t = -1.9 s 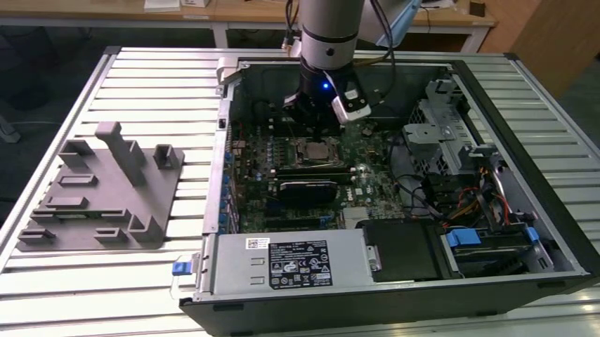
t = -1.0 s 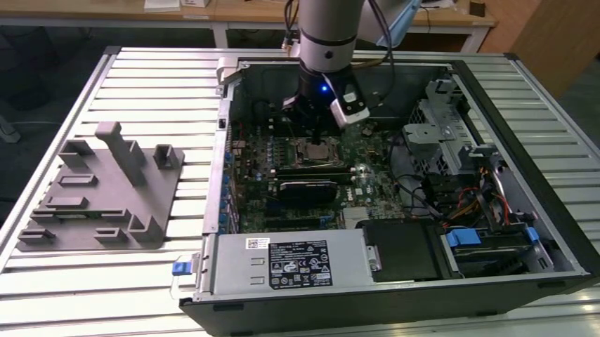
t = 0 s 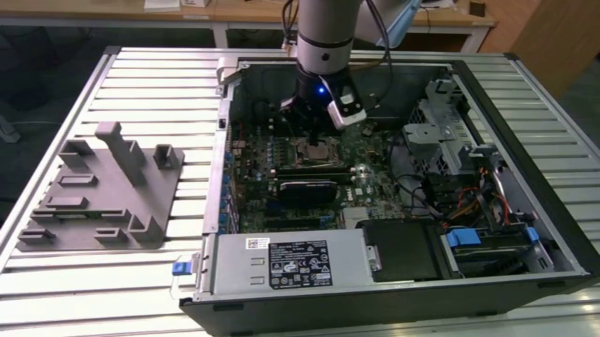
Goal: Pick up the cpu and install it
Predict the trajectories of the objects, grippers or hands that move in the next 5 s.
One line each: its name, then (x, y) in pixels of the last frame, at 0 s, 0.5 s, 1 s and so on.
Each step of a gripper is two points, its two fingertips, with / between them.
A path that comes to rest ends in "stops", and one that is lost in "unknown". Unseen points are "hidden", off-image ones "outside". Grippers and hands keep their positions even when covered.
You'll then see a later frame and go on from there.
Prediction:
gripper: (314, 151)/(314, 151) (313, 153)/(313, 153) (310, 154)/(309, 154) (308, 155)/(308, 155) (306, 157)/(305, 157) stops

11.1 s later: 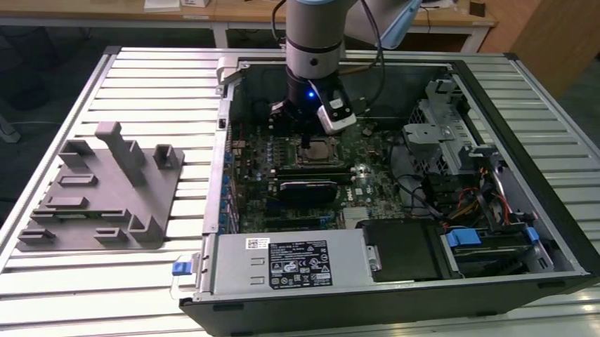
gripper: (307, 153)/(306, 153) (310, 153)/(309, 153) (313, 153)/(312, 153) (318, 153)/(317, 153) (319, 154)/(319, 154) (319, 154)/(319, 154) (319, 154)/(319, 154) (317, 154)/(316, 154) (310, 154)/(309, 154) (304, 155)/(303, 155) (298, 155)/(297, 155)

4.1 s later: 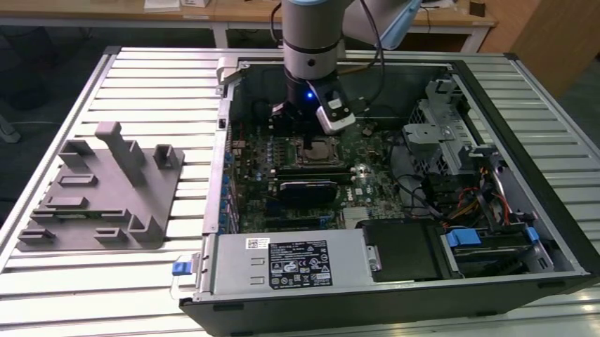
gripper: (308, 154)/(308, 154) (302, 155)/(302, 155) (296, 155)/(296, 155) (292, 155)/(292, 155) (291, 155)/(291, 155) (291, 154)/(291, 154) (291, 151)/(291, 151) (291, 148)/(291, 148) (291, 147)/(290, 147) stops

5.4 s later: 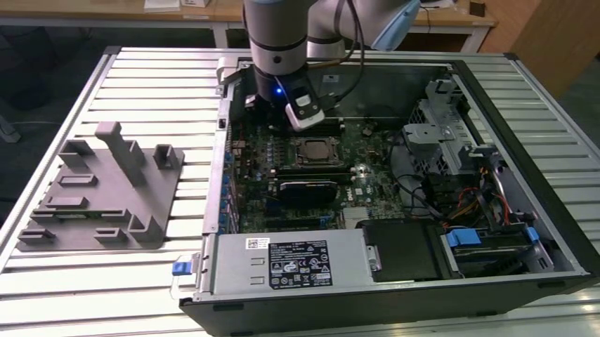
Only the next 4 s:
metal CPU socket locking lever: (289, 132) (289, 132) (289, 132) (289, 132) (290, 132) (294, 133) (297, 134) (301, 134) (304, 135)
gripper: (285, 145)/(285, 145) (285, 142)/(284, 142) (284, 139)/(284, 139) (284, 137)/(284, 137) (284, 134)/(283, 134) (284, 133)/(284, 133) (288, 133)/(288, 133) (296, 133)/(295, 133) (303, 133)/(303, 133)

